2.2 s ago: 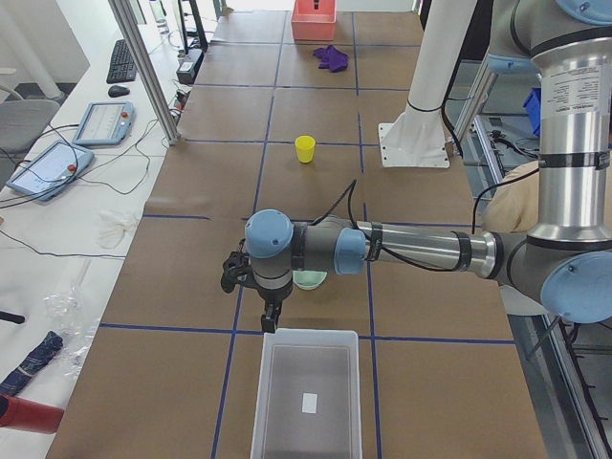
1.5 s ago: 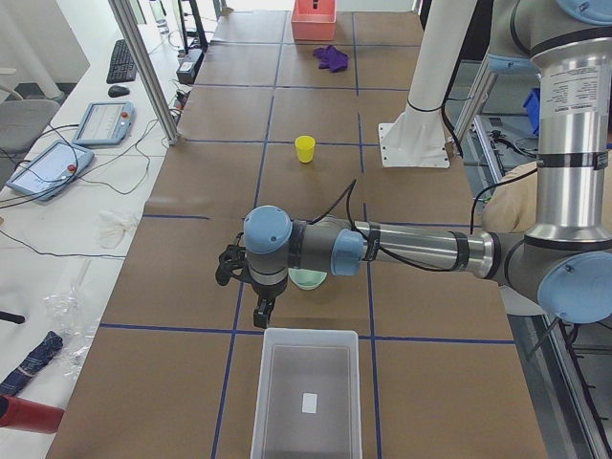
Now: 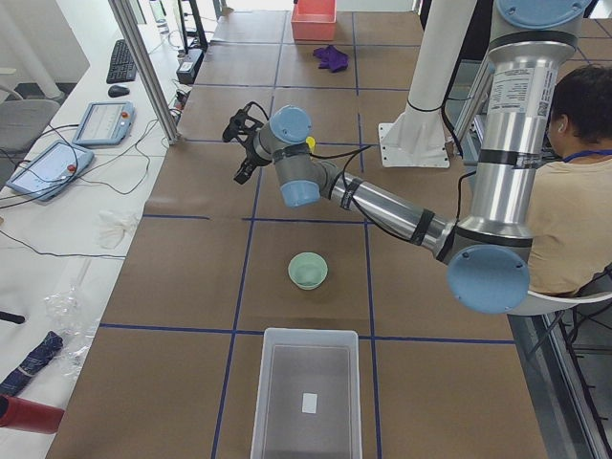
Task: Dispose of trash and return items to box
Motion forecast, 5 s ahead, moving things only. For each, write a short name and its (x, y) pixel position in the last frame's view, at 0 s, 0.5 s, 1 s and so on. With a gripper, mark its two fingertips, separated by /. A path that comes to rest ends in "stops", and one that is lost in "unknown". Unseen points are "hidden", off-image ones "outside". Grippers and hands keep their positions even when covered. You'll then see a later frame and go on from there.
yellow cup: (305, 149) (305, 149) (305, 149) (305, 149) (305, 149) (304, 146) (302, 141) (291, 161) (268, 213) (270, 276) (292, 347)
left gripper: (238, 183)/(244, 177) (268, 154)/(273, 150) (289, 148)/(294, 143) (305, 154)/(311, 149) (309, 157)/(313, 153) (307, 153)/(310, 150) (305, 146)/(307, 145) (288, 165)/(291, 163) (255, 213)/(259, 211) (253, 282)/(257, 279) (278, 367)/(282, 363)

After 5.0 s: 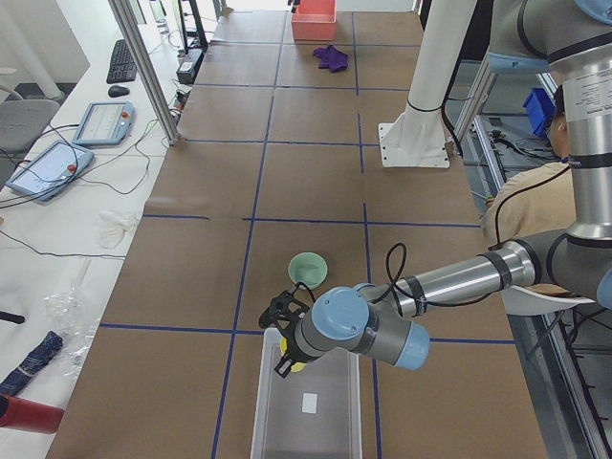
yellow cup: (295, 354) (310, 351) (317, 356) (319, 367) (326, 368) (331, 366) stops
purple cloth: (331, 58) (331, 58) (331, 58) (331, 58) (331, 58) (331, 58) (331, 58) (323, 53) (314, 42) (313, 33) (313, 23)
left gripper: (280, 375)/(284, 371) (296, 379)/(300, 375) (302, 373)/(306, 369) (305, 370)/(309, 366) (275, 342)/(281, 336) (245, 315)/(253, 307) (239, 307)/(247, 299) (239, 307)/(247, 299) (240, 302)/(247, 294) (242, 291)/(249, 284) (244, 280)/(250, 273)
right gripper: (292, 12)/(295, 11) (292, 12)/(295, 11) (292, 14)/(295, 13) (293, 17)/(296, 16) (305, 28)/(311, 30) (318, 40)/(326, 43) (326, 47)/(330, 47) (318, 36)/(321, 36) (310, 23)/(313, 23) outside outside

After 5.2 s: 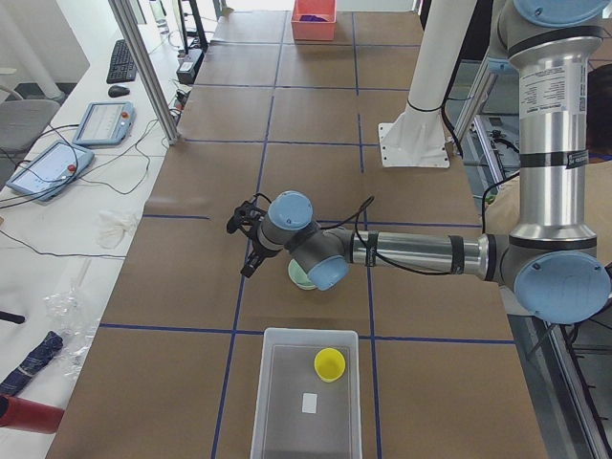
pale green bowl: (308, 271) (308, 271) (308, 271) (306, 278) (301, 290) (297, 303) (295, 319) (294, 338) (293, 356) (296, 380) (297, 387)
left gripper: (245, 276)/(251, 269) (269, 285)/(274, 277) (293, 293)/(297, 286) (300, 306)/(303, 299) (294, 322)/(297, 316) (287, 338)/(290, 334) (283, 353)/(286, 349) (281, 366)/(284, 363) (279, 380)/(282, 376) (272, 374)/(278, 366) (272, 363)/(278, 354)

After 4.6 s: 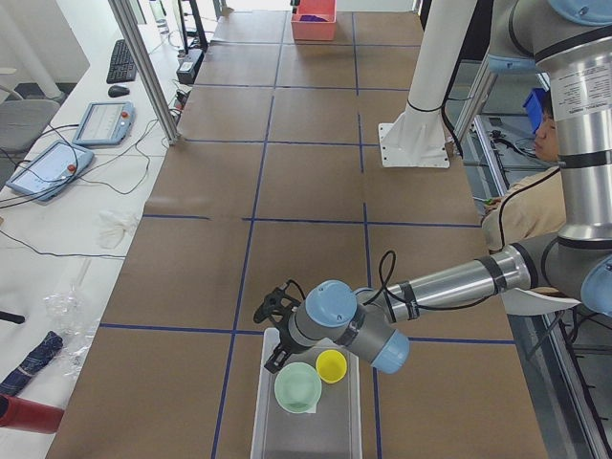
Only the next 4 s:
left gripper: (270, 371)/(277, 362) (272, 360)/(278, 351) (275, 349)/(280, 339) (275, 343)/(280, 333) stops
right gripper: (294, 11)/(296, 11) (298, 11)/(301, 10) (302, 11)/(305, 9) (307, 9)/(310, 7) (313, 7)/(316, 5) stops

